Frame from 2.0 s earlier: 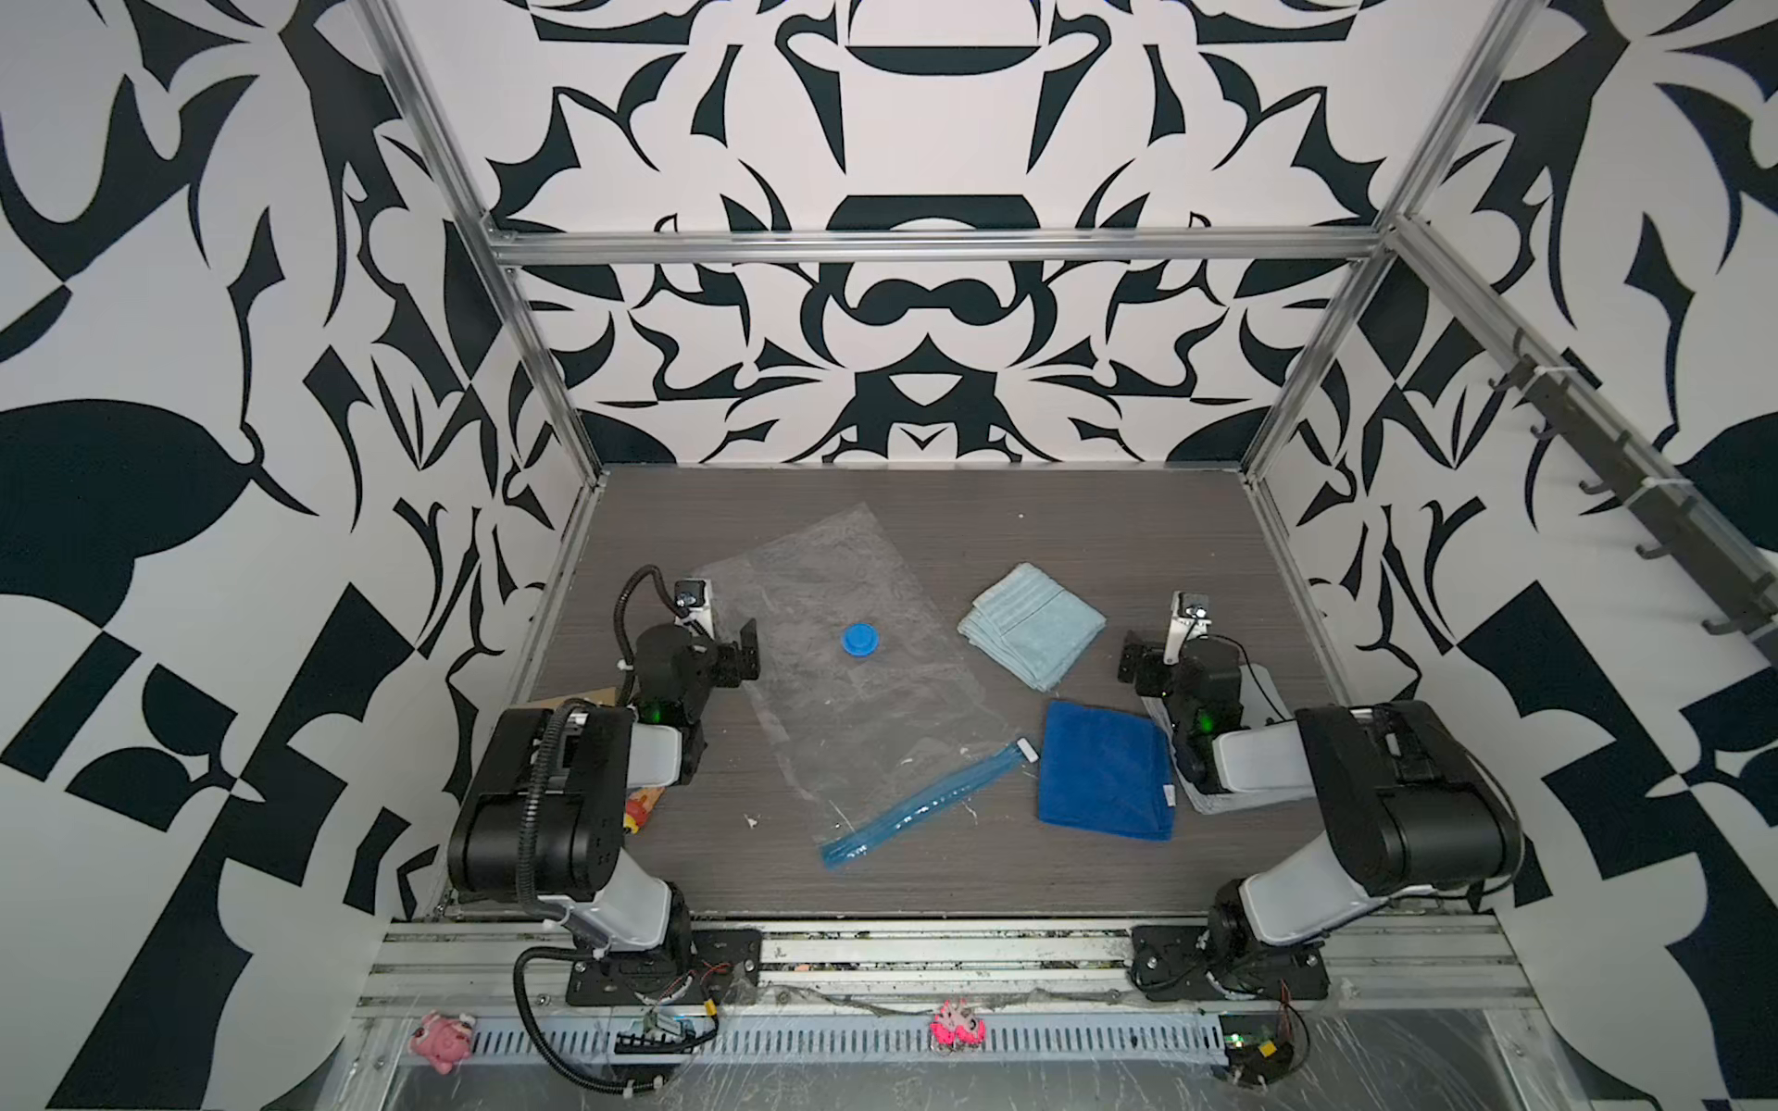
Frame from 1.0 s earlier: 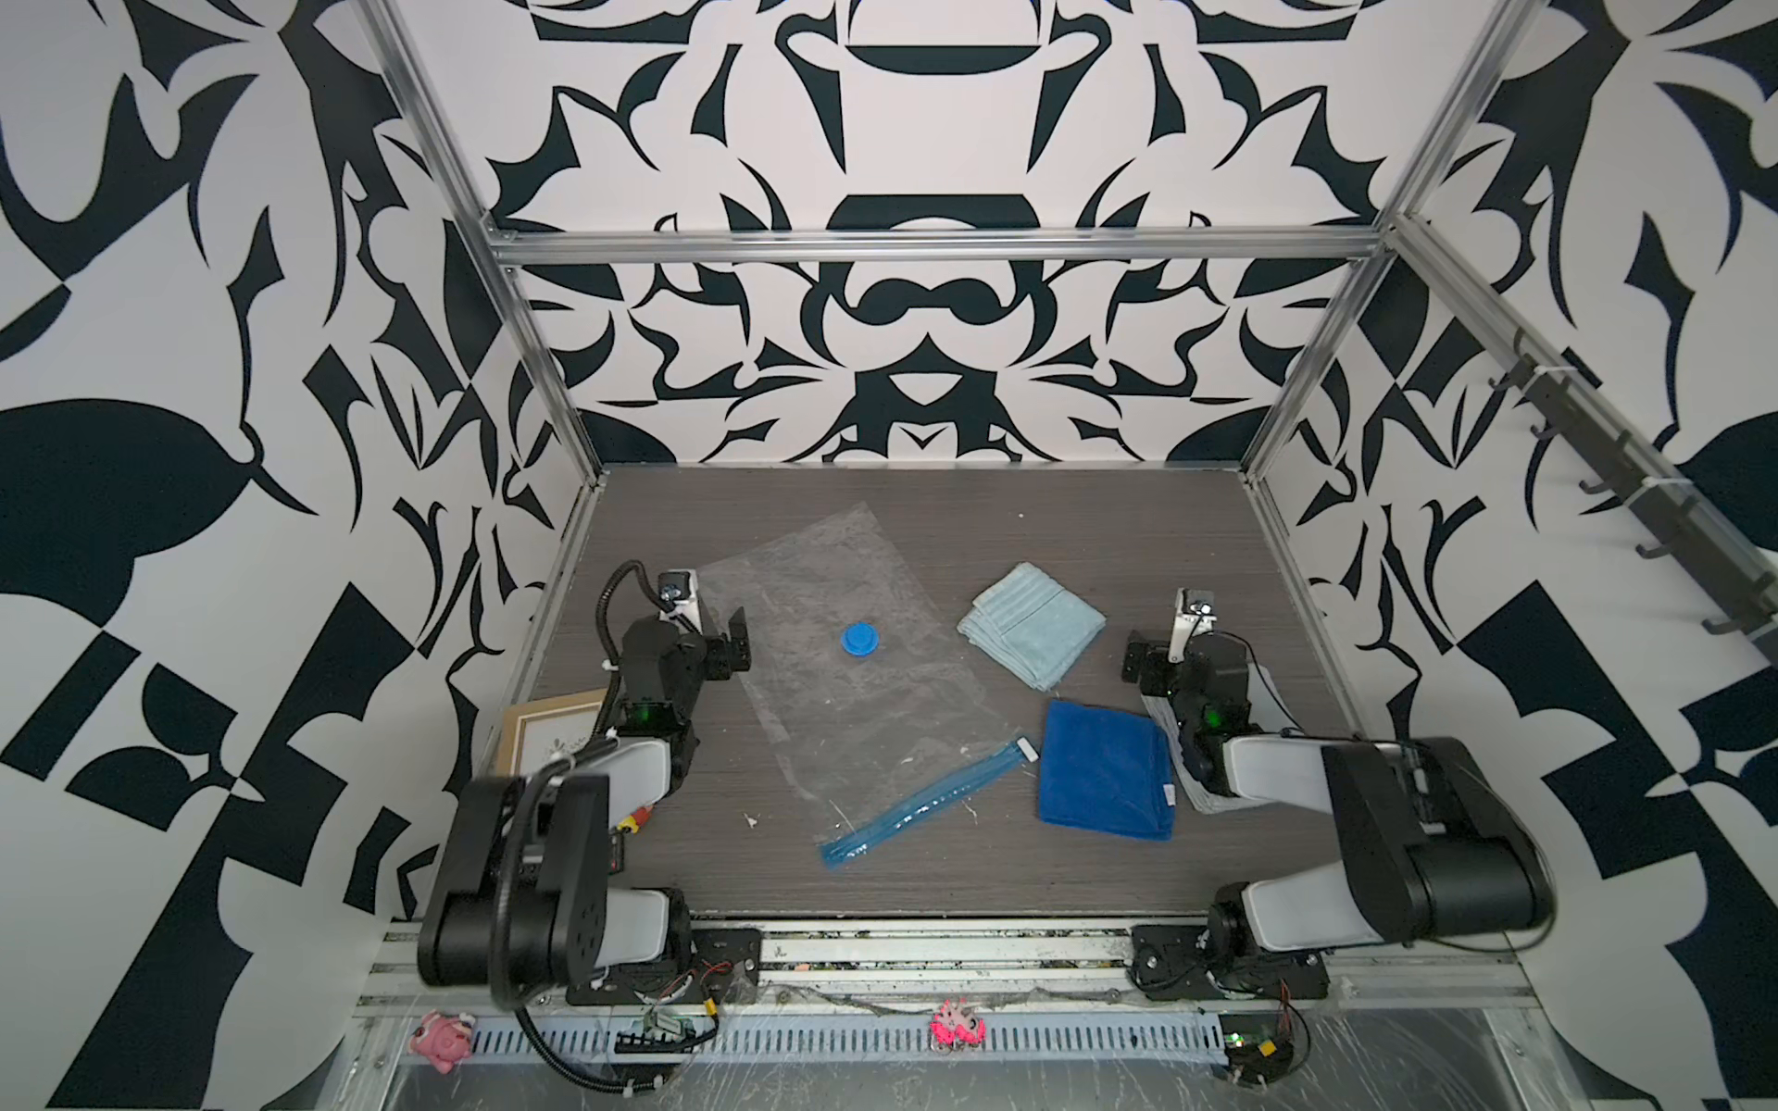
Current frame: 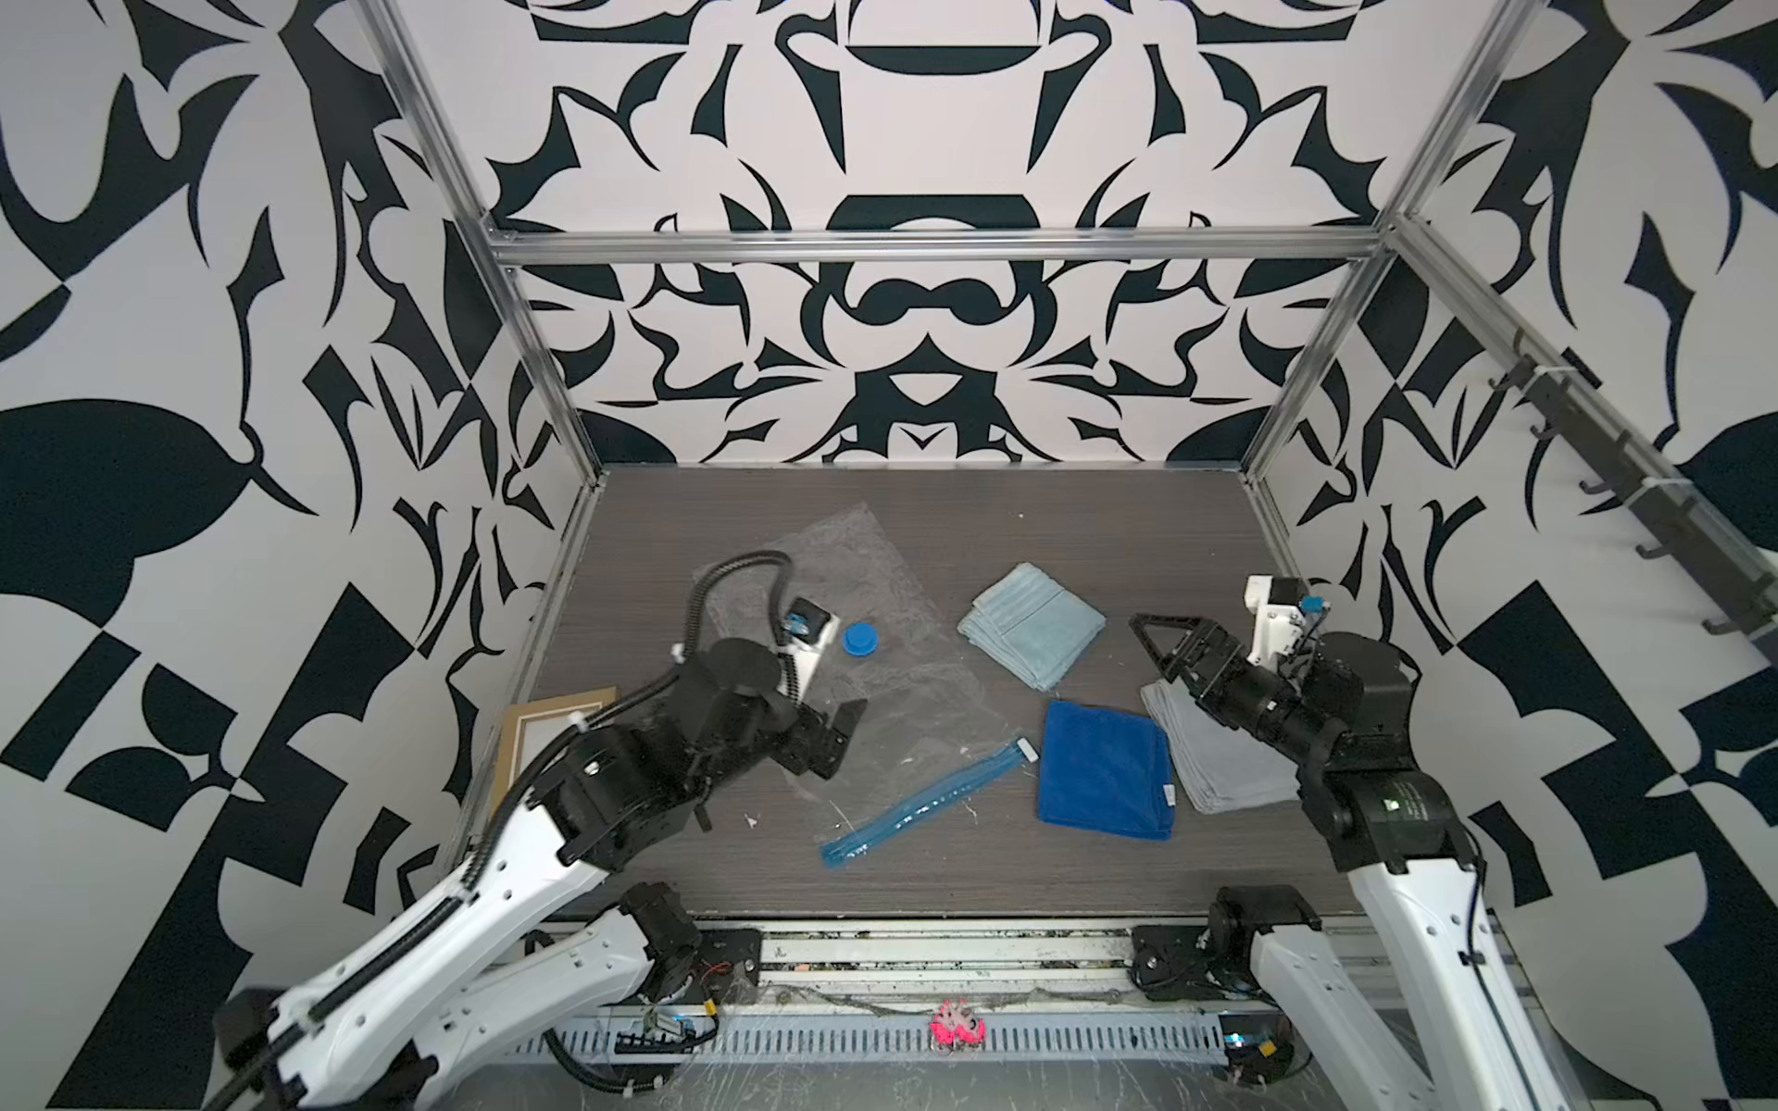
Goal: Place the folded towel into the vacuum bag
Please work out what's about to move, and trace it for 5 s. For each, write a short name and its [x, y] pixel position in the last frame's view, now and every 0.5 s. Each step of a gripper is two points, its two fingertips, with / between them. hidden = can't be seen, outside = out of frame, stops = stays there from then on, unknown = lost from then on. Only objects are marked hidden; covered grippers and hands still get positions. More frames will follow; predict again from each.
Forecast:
clear vacuum bag with blue zipper: [856, 675] [856, 675] [856, 675] [856, 675] [855, 673] [849, 655] [845, 609] [882, 620] [907, 625] [911, 618] [880, 597]
robot's left gripper: [789, 657]/[862, 702] [907, 759]/[936, 836] [913, 741]/[946, 804] [931, 755]/[956, 817] [933, 745]/[951, 790] [943, 738]/[943, 739] [915, 623]/[915, 623] [951, 602]/[951, 603] [954, 593]/[955, 594] [958, 584]/[959, 584] [946, 570]/[946, 570]
robot's right gripper: [1140, 624]/[1170, 655] [1144, 631]/[1179, 670] [1142, 620]/[1182, 659] [1142, 620]/[1184, 658] [1145, 618]/[1189, 655] [1149, 621]/[1193, 658] [1137, 629]/[1171, 651] [1069, 647]/[1099, 655] [958, 650]/[998, 646] [959, 636]/[992, 635] [942, 657]/[974, 654]

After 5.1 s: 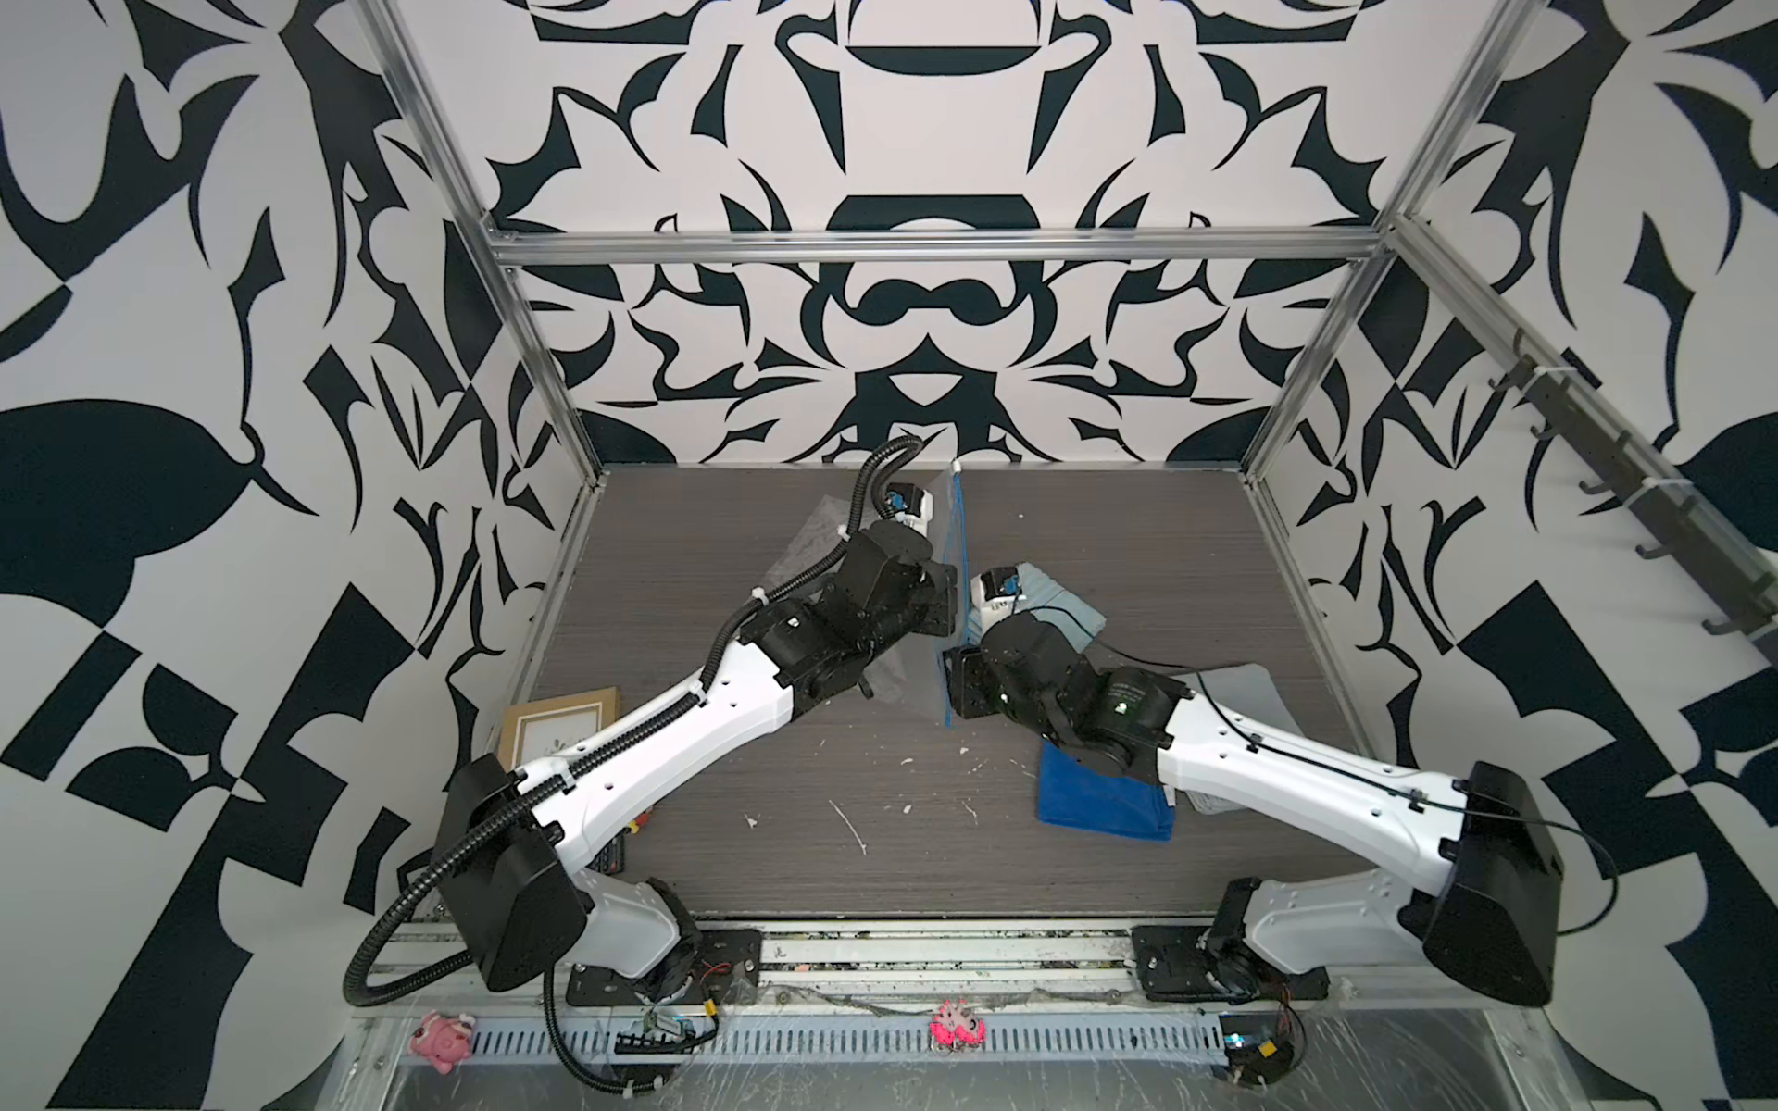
clear vacuum bag with blue zipper: [875, 594] [868, 585] [834, 567] [761, 533] [724, 512] [725, 543] [831, 596] [831, 616] [831, 625] [835, 629] [847, 620]
robot's left gripper: [943, 570]/[943, 570] [921, 562]/[922, 562] [832, 554]/[891, 558] [696, 544]/[769, 545] [718, 561]/[791, 572] [702, 562]/[780, 578] [698, 565]/[787, 588] [814, 652]/[868, 721] [807, 650]/[856, 718] [783, 657]/[830, 711] [780, 647]/[819, 693]
robot's right gripper: [938, 659]/[970, 656] [965, 649]/[965, 649] [942, 602]/[942, 602] [858, 463]/[859, 462] [791, 397]/[792, 397] [810, 513]/[810, 513] [885, 619]/[885, 618] [914, 628]/[914, 628] [919, 637]/[919, 637] [926, 633]/[927, 633] [937, 624]/[937, 623]

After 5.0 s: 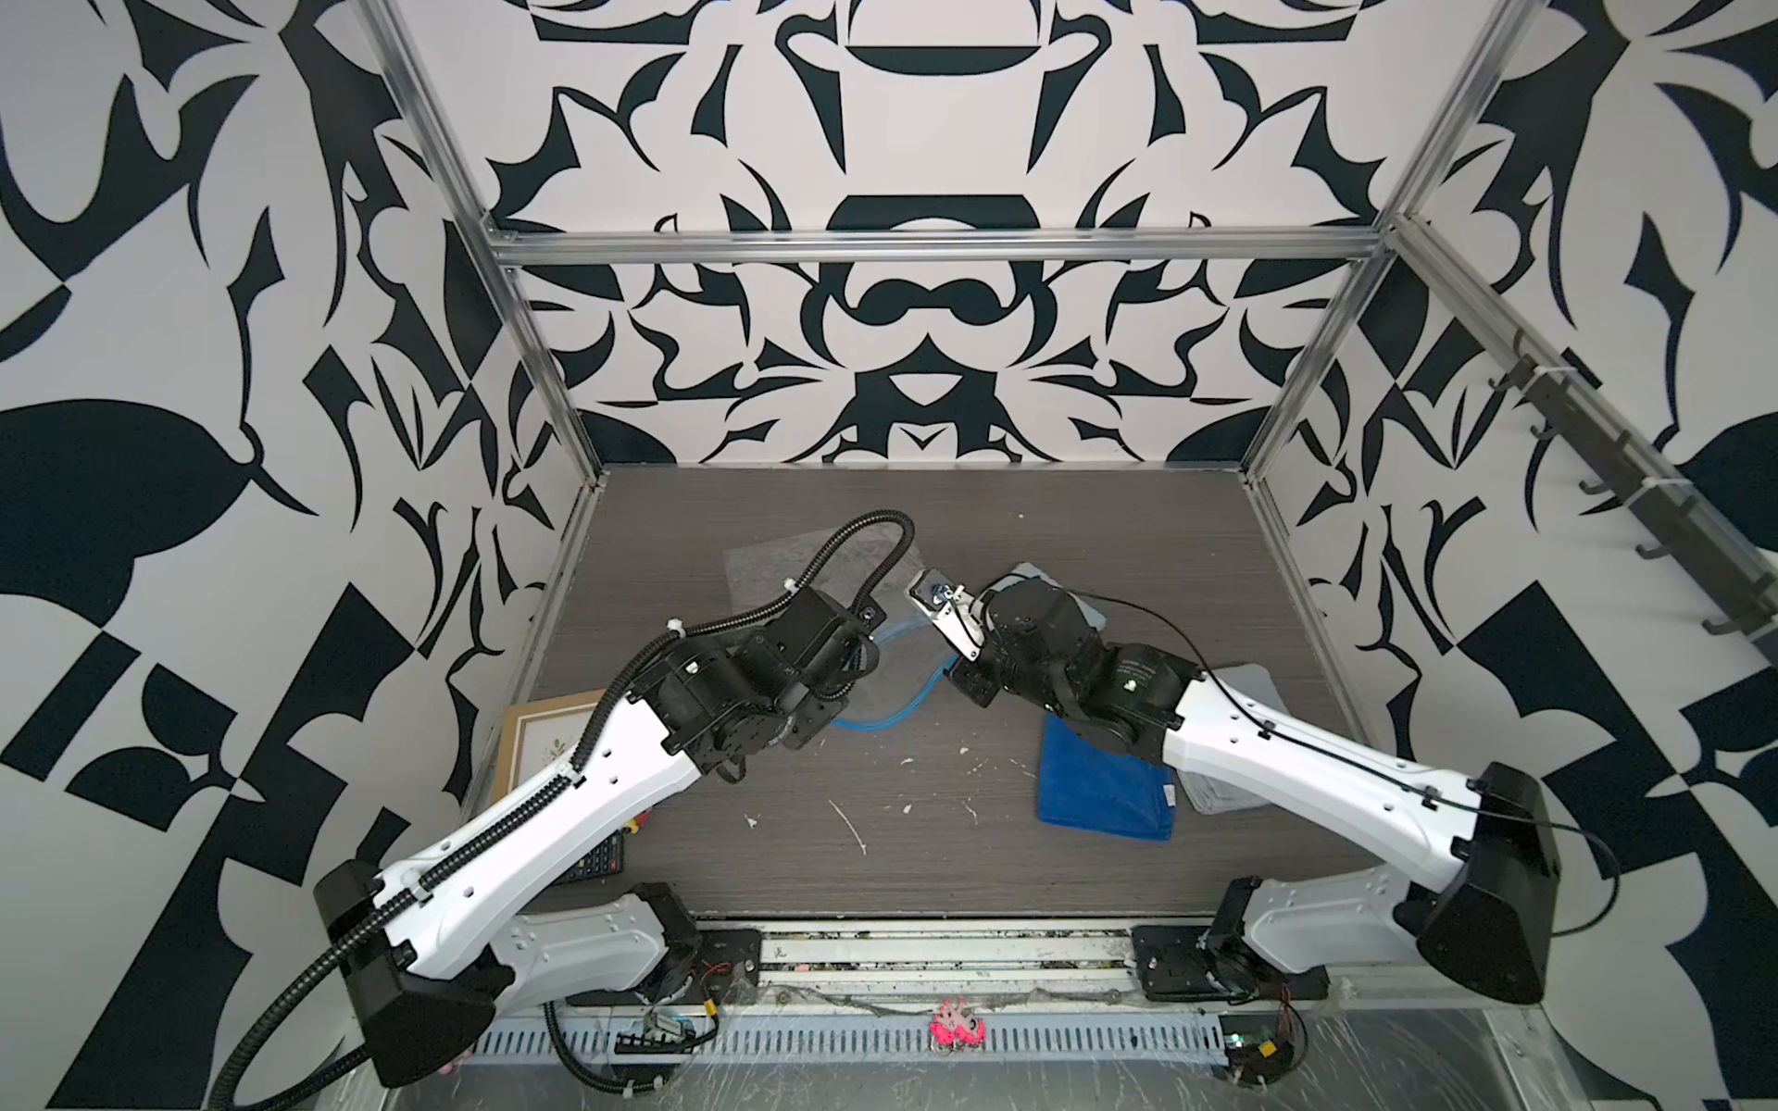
clear vacuum bag with blue zipper: [847, 619] [851, 614] [854, 610] [858, 609] [878, 610] [910, 611] [921, 609] [842, 595] [833, 573] [858, 592] [851, 602]
robot's left gripper: [780, 648]/[818, 693] [783, 657]/[811, 694] [777, 656]/[800, 687] [792, 669]/[800, 680] [812, 678]/[813, 679] [819, 665]/[821, 666] [819, 651]/[820, 652] [793, 638]/[795, 639] [786, 641]/[787, 642] [804, 660]/[805, 661] [796, 676]/[798, 676]
robot's right gripper: [937, 624]/[937, 624] [938, 616]/[938, 615] [940, 615]/[940, 614] [936, 617]/[936, 617] [934, 620]/[957, 595] [1006, 577]/[1067, 556] [975, 667]/[1023, 673] [889, 625]/[941, 630] [883, 589]/[933, 594] [1010, 575]/[1058, 588] [1059, 597]/[1095, 632]

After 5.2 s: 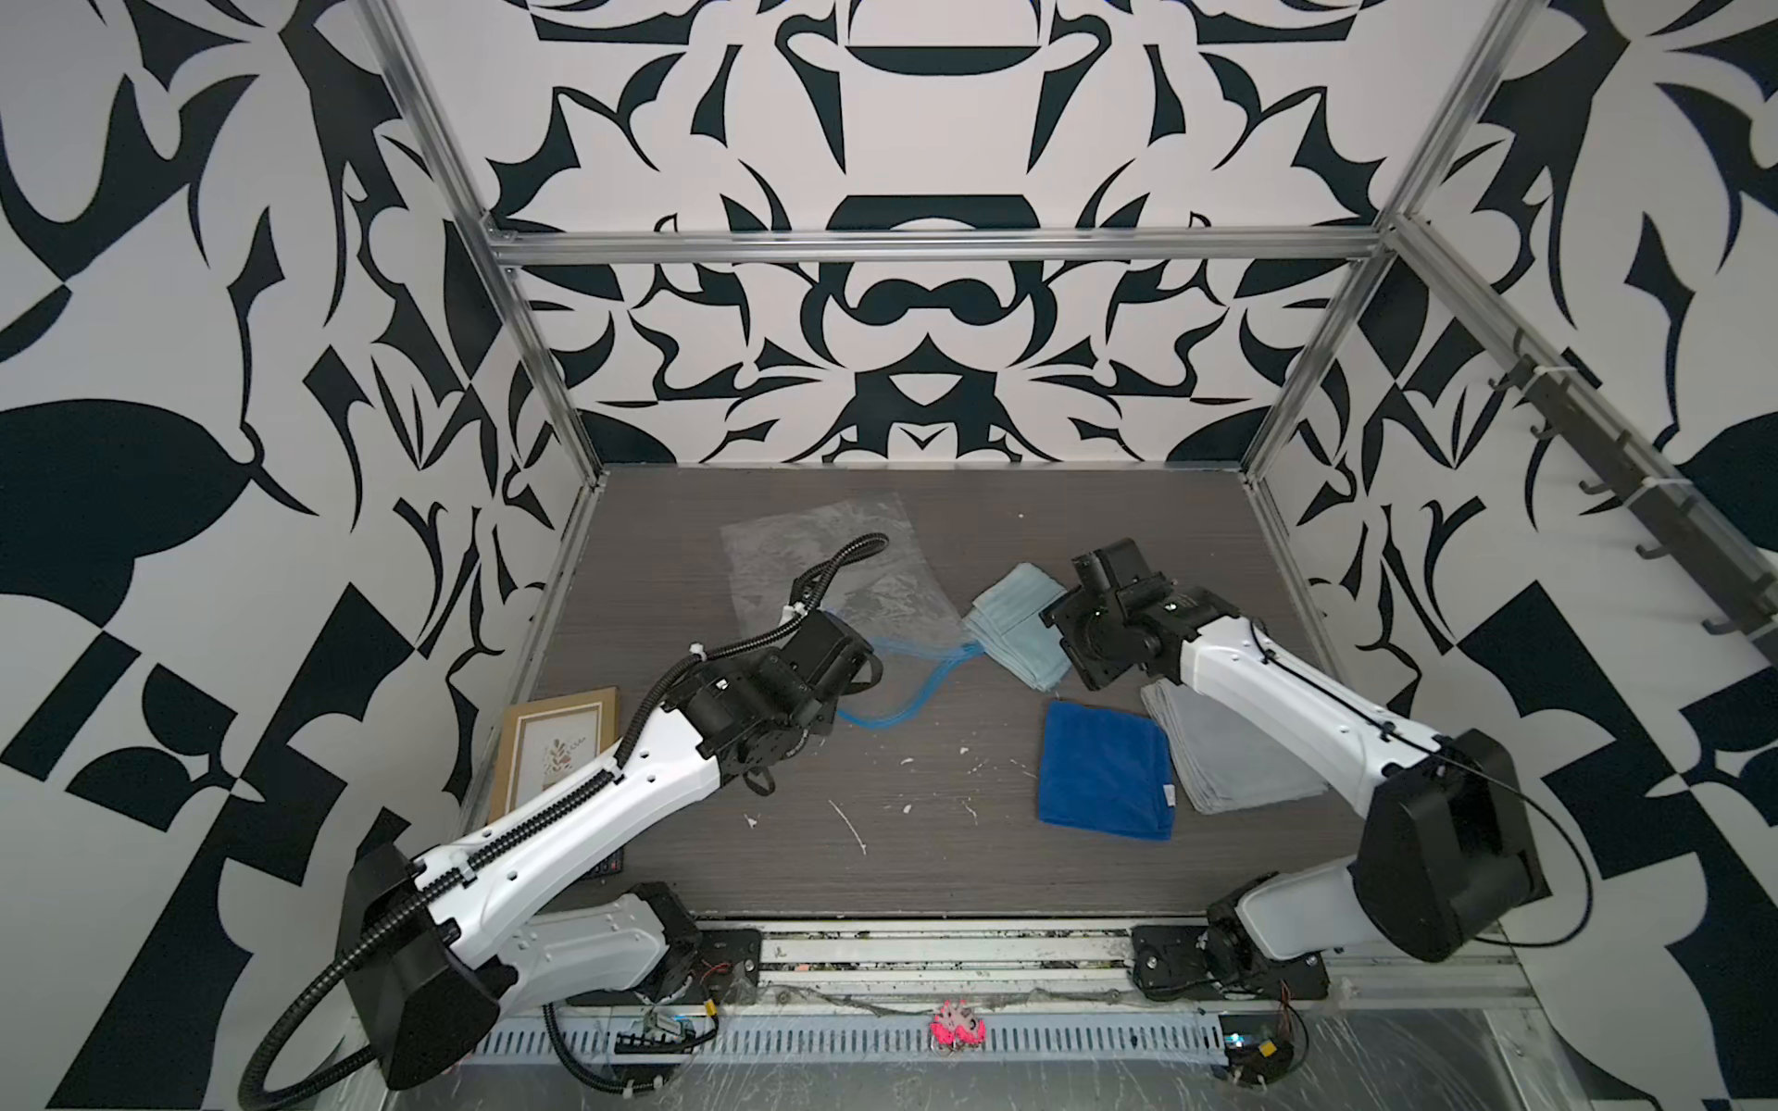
clear vacuum bag with blue zipper: [847, 605] [850, 600] [852, 598] [858, 600] [874, 602] [881, 608] stops
light blue folded towel: [1034, 625] [1031, 622] [1027, 619] [1025, 619] [1053, 605] stops
robot's right gripper: [1047, 619]/[1072, 659] [1010, 628]/[1028, 680] [1022, 653]/[1031, 677] [1035, 658]/[1041, 666] [1092, 652]/[1116, 681] [1083, 609]/[1119, 651] [1070, 615]/[1102, 654] [1079, 623]/[1086, 632] [1079, 609]/[1111, 645] [1078, 600]/[1109, 639] [1075, 604]/[1091, 628]

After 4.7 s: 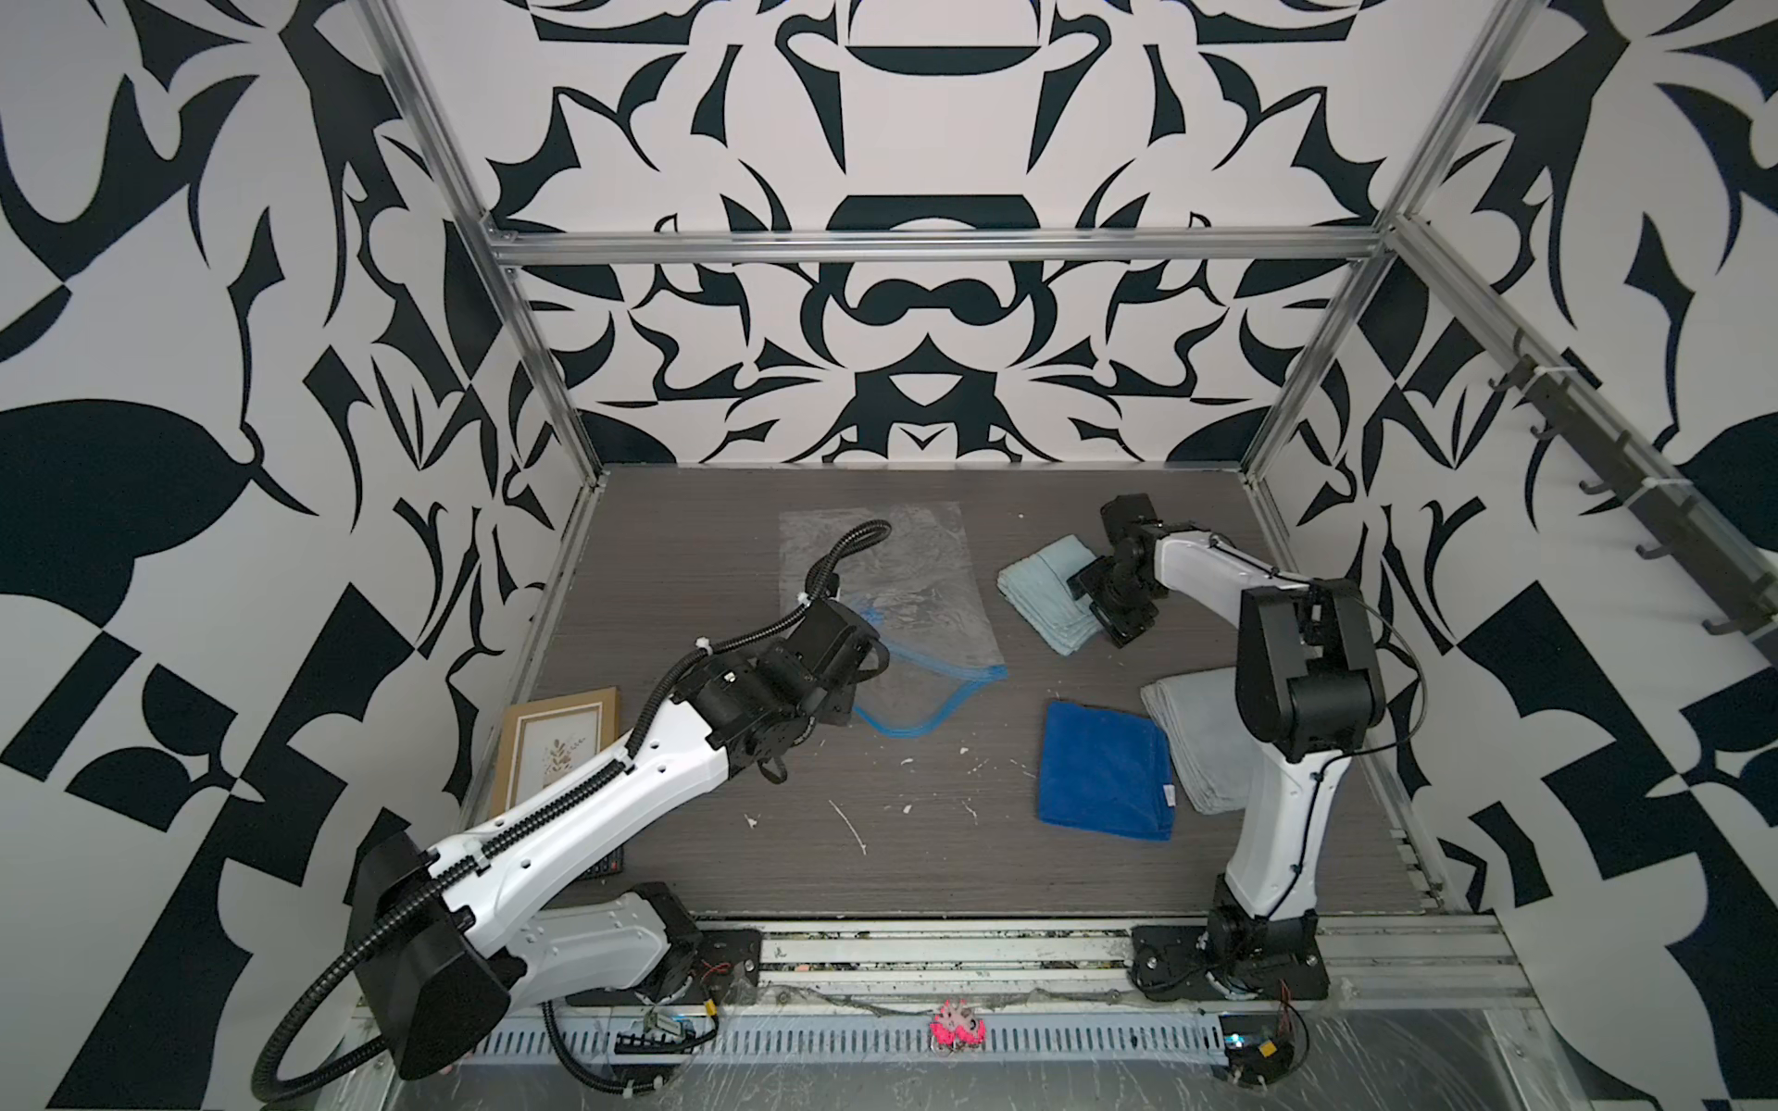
clear vacuum bag with blue zipper: [889, 608] [889, 608] [891, 604] [900, 587] [900, 565] [902, 554] [901, 548] [878, 552] [870, 544] stops
light blue folded towel: [1061, 594] [1053, 592] [1067, 587] [1089, 556] [1089, 600] [1018, 673] [976, 649] [972, 621] [971, 590] stops
robot's left gripper: [818, 665]/[819, 666] [818, 665]/[819, 665] [824, 662]/[825, 663] [844, 635]/[846, 636] [856, 635]/[857, 635] [869, 622]/[870, 621] [874, 618]/[875, 617] [873, 614]/[874, 614] [877, 616]/[878, 616] [893, 603]/[895, 602] [898, 610]/[899, 609]
robot's right gripper: [1076, 600]/[1104, 639] [1076, 606]/[1086, 621] [1081, 592]/[1083, 595] [1109, 541]/[1112, 543] [1125, 579]/[1128, 581] [1042, 657]/[1043, 660] [1000, 626]/[1000, 629] [1001, 593]/[1001, 598] [999, 549]/[999, 553] [999, 544]/[1000, 548] [976, 560]/[977, 564]

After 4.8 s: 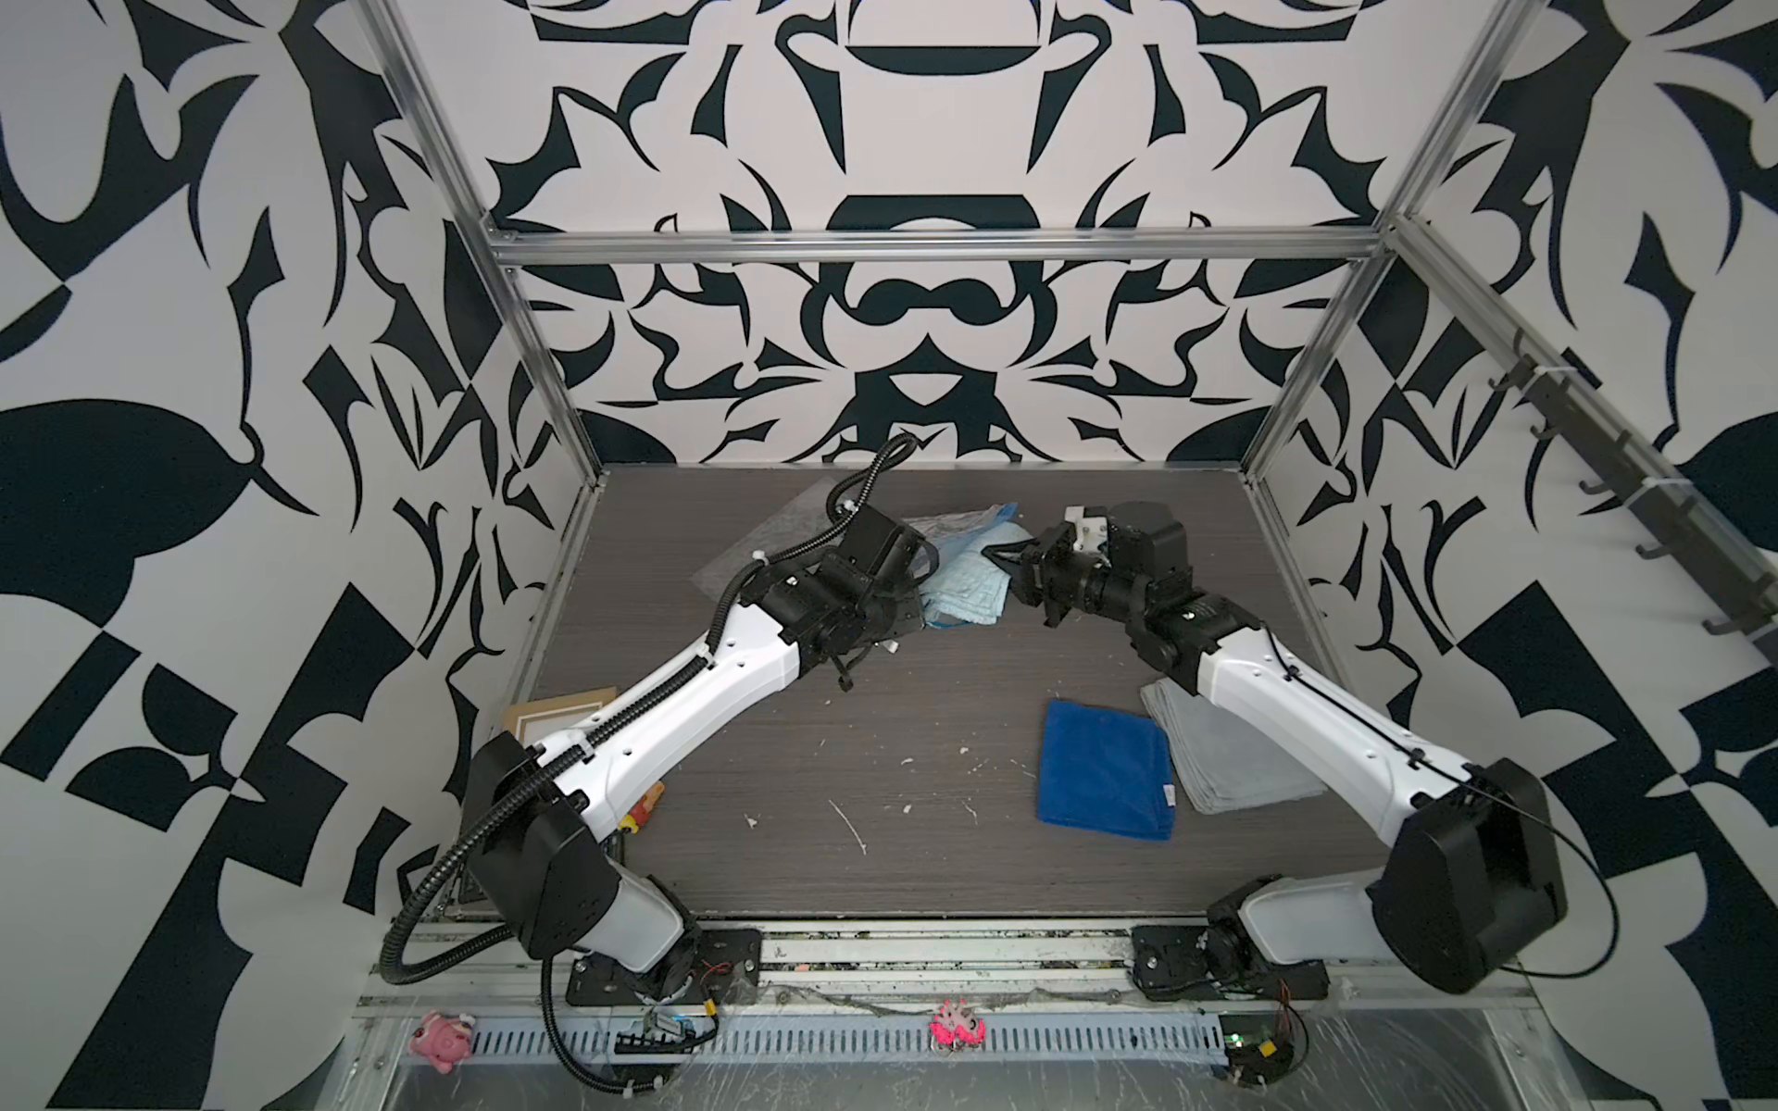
clear vacuum bag with blue zipper: [861, 550] [864, 553] [871, 560] [884, 573] [915, 575] [946, 577] [959, 580] [961, 585] [951, 572] [911, 575] [906, 560]
light blue folded towel: [967, 578] [970, 597] [974, 602] [972, 612] [982, 619] [993, 625] [996, 631] [995, 638] [980, 614] [964, 593] [960, 565]
robot's right gripper: [987, 555]/[988, 558] [982, 576]/[988, 590] [993, 556]/[1016, 590] [976, 580]/[999, 609] [969, 563]/[995, 592] [1088, 529]/[1115, 558] [1054, 569]/[1081, 595] [1049, 584]/[1051, 586] [1050, 544]/[1050, 544] [1040, 512]/[1040, 513] [1031, 476]/[1031, 476]

